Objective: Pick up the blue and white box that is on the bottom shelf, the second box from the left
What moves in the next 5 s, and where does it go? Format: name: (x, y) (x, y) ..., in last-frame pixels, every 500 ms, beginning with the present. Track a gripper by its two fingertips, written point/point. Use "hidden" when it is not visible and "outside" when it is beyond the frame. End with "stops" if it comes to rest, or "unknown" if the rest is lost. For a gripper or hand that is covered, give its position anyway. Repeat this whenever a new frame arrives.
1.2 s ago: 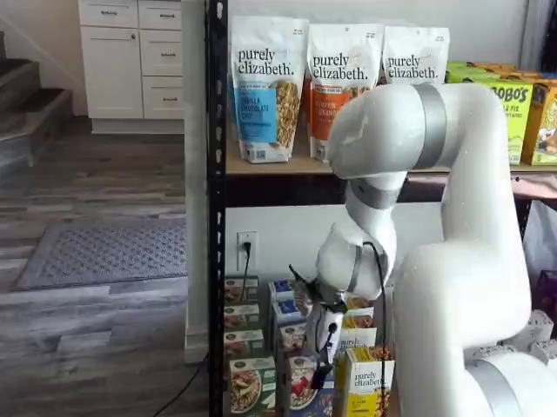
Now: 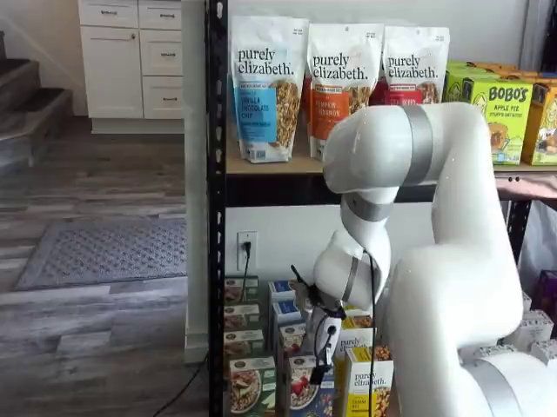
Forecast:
robot gripper: (314, 384)/(312, 367) (314, 384)/(312, 367) (314, 384)/(312, 367) (314, 385)/(312, 368) (314, 388)/(311, 372) (313, 391)/(311, 375) (313, 392)/(312, 379) stops

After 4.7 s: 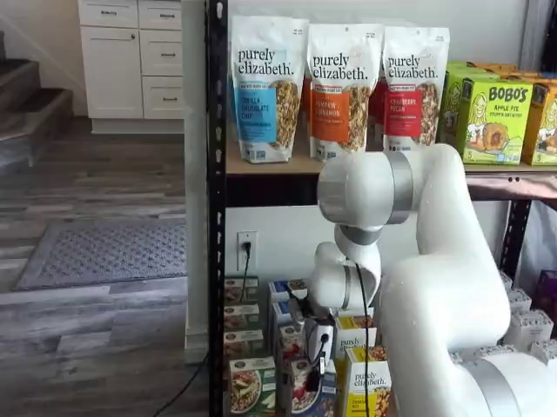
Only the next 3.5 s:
blue and white oatmeal box: (312, 394) (312, 396) (314, 397) (316, 397) (316, 396) (316, 394) (319, 388) (320, 384)
robot gripper: (312, 391)/(311, 379) (311, 394)/(311, 381) (313, 396)/(312, 383) (314, 396)/(313, 383) (313, 396)/(313, 382) (314, 394)/(314, 380) (318, 388)/(317, 373) (320, 384)/(319, 369)

